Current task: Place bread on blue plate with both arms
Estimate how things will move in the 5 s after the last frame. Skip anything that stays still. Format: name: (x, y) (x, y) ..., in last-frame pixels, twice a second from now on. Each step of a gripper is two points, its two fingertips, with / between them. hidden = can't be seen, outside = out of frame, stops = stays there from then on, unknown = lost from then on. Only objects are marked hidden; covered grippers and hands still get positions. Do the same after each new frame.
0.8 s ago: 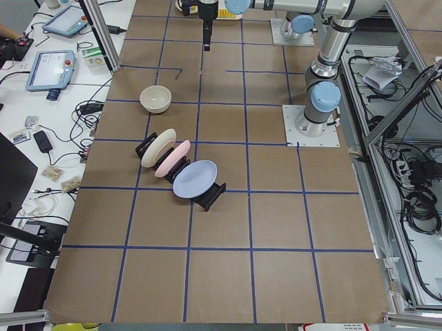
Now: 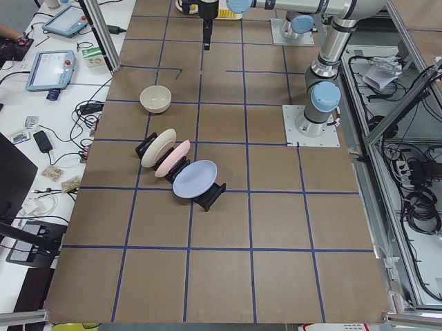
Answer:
blue plate: (195, 179) (195, 179) (195, 179) (195, 179) (195, 179) (195, 179) (196, 178) (201, 177) (203, 148) (206, 112) (208, 76)
right gripper: (207, 50)/(207, 47) (206, 65)/(203, 56) (208, 88)/(200, 76) (215, 128)/(200, 118) (214, 150)/(201, 141) (213, 172)/(202, 162) (212, 189)/(204, 180) (214, 187)/(210, 182) (215, 160)/(211, 157) (215, 127)/(212, 124) (215, 95)/(213, 93)

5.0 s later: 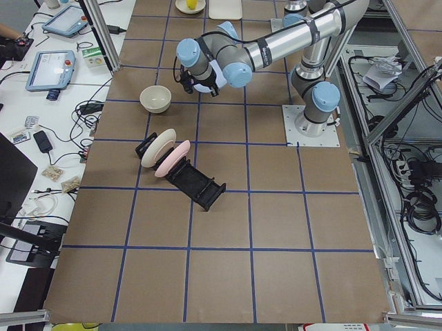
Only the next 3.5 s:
blue plate: (208, 77) (198, 62) (199, 64) (201, 68) stops
yellow ridged bread: hidden (201, 11) (200, 28) (200, 47) (203, 61) (203, 64) stops
right gripper: (215, 95)/(213, 93) (201, 78)/(200, 75) (200, 78)/(200, 75) (198, 81)/(198, 76) (189, 81)/(190, 72) (201, 68)/(201, 60) (210, 58)/(210, 52) (214, 55)/(214, 50)
left gripper: outside (198, 11)/(195, 7) (197, 28)/(195, 24) (197, 47)/(196, 42) (199, 61)/(198, 56) (199, 64)/(198, 57) (198, 54)/(197, 46) (195, 32)/(195, 26)

